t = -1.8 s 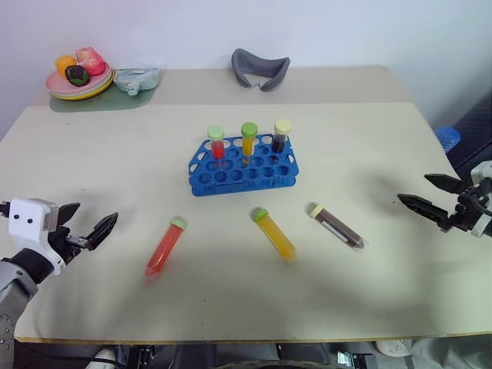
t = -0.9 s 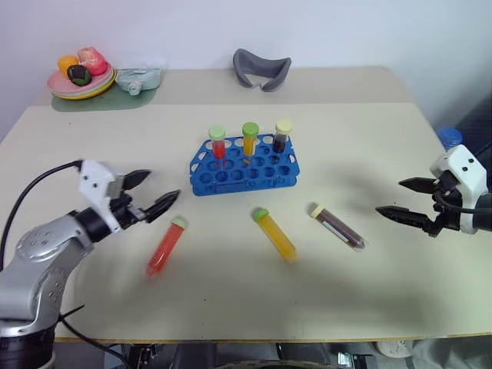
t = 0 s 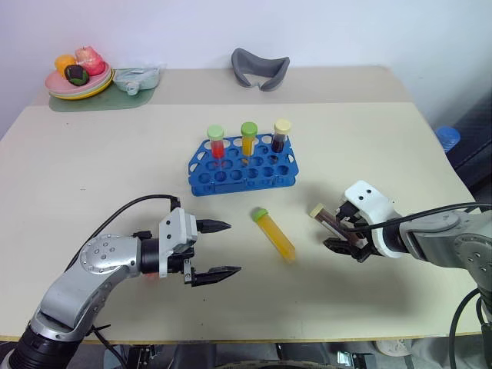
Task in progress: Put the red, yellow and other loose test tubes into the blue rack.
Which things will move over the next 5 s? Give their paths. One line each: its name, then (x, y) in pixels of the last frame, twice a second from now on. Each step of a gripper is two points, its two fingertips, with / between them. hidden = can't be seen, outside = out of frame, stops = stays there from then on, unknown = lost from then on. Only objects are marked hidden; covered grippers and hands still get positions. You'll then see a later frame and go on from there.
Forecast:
dark brown test tube with cream cap: (338, 227) (338, 227) (337, 227) (332, 221) (283, 155) (282, 144) (280, 144) stops
left gripper: (231, 227)/(241, 268) (231, 228)/(241, 271) (233, 224)/(243, 268) (229, 223)/(241, 266) (179, 202)/(200, 229) (184, 185)/(209, 210) (193, 184)/(218, 208) (202, 180)/(227, 205) (207, 178)/(232, 204) (208, 180)/(234, 206) (208, 184)/(232, 210)
right gripper: (323, 242)/(339, 214) (331, 240)/(336, 216) (332, 236)/(333, 214) (326, 227)/(328, 209) (273, 159)/(285, 149) (270, 146)/(287, 142) (268, 145)/(286, 144) (262, 149)/(290, 140) (262, 152)/(293, 140) (264, 154)/(293, 143) (259, 155)/(284, 141)

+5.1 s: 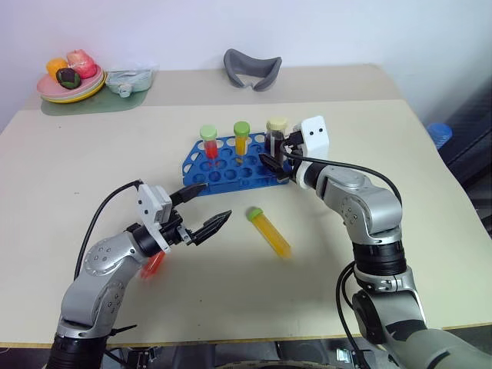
dark brown test tube with cream cap: (278, 145) (278, 144) (279, 144) (280, 151) (277, 163) stops
yellow test tube with green cap: (270, 233) (270, 233) (270, 233) (270, 233) (270, 233) (270, 233) (272, 232) (287, 221) (299, 208) stops
left gripper: (208, 184)/(231, 211) (208, 185)/(231, 213) (208, 183)/(232, 210) (208, 183)/(232, 211) (200, 178)/(224, 205) (187, 181)/(210, 208) (182, 185)/(204, 212) (186, 186)/(208, 214) (189, 193)/(211, 220) (190, 196)/(211, 223) (192, 191)/(213, 218)
right gripper: (258, 155)/(282, 141) (265, 151)/(282, 143) (266, 151)/(283, 144) (265, 156)/(285, 152) (271, 161)/(298, 145) (261, 211)/(282, 187) (262, 237)/(274, 210) (282, 231)/(285, 203) (291, 229)/(291, 199) (290, 220)/(294, 194) (297, 211)/(301, 197)

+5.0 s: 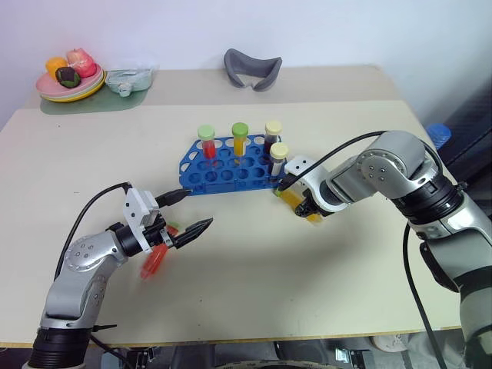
yellow test tube with green cap: (298, 204) (253, 167) (236, 143) (238, 147) (242, 149) (248, 163) (248, 163) (248, 163) (248, 163) (248, 164) (252, 164)
red test tube with pale green cap: (160, 249) (160, 249) (160, 249) (160, 249) (160, 249) (160, 249) (160, 249) (160, 249) (159, 247) (161, 247) (155, 240)
left gripper: (192, 191)/(213, 218) (177, 185)/(201, 209) (164, 175)/(192, 195) (157, 170)/(186, 188) (158, 172)/(187, 190) (159, 161)/(190, 180) (141, 178)/(173, 198) (139, 228)/(164, 253) (141, 235)/(162, 260) (143, 235)/(164, 259) (144, 231)/(160, 247)
right gripper: (297, 211)/(301, 197) (247, 181)/(261, 167) (227, 153)/(245, 143) (229, 154)/(247, 147) (231, 158)/(251, 151) (223, 140)/(258, 116) (230, 181)/(252, 141) (227, 212)/(240, 166) (224, 222)/(237, 175) stops

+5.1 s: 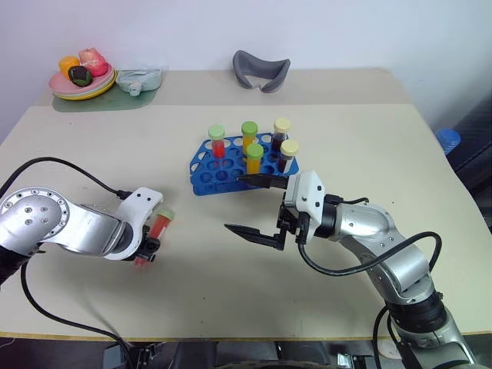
red test tube with pale green cap: (153, 238) (162, 189) (213, 149) (217, 154) (223, 157) stops
left gripper: (145, 231)/(158, 244) (155, 189)/(170, 198) (207, 145)/(225, 155) (209, 151)/(228, 157) (215, 156)/(234, 159) stops
right gripper: (224, 225)/(237, 178) (235, 222)/(250, 179) (264, 213)/(284, 181) (269, 211)/(291, 181) (269, 208)/(292, 180) (269, 208)/(291, 180) (268, 209)/(290, 180) (268, 210)/(289, 181) stops

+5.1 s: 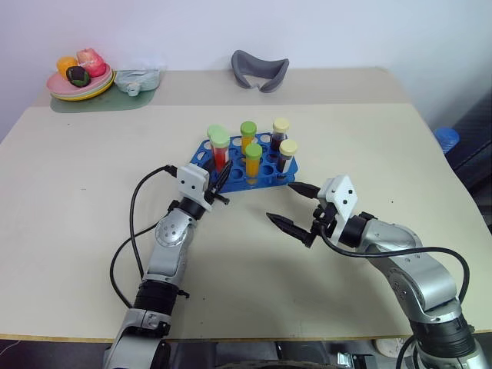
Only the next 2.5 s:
left gripper: (214, 157)/(231, 160) (211, 159)/(230, 161) (210, 160)/(236, 167) (195, 156)/(228, 171) (150, 166)/(185, 187) (115, 190)/(149, 209)
right gripper: (266, 213)/(288, 184) (266, 213)/(288, 184) (266, 213)/(288, 184) (270, 213)/(291, 183) (300, 208)/(321, 179) (336, 203)/(357, 175)

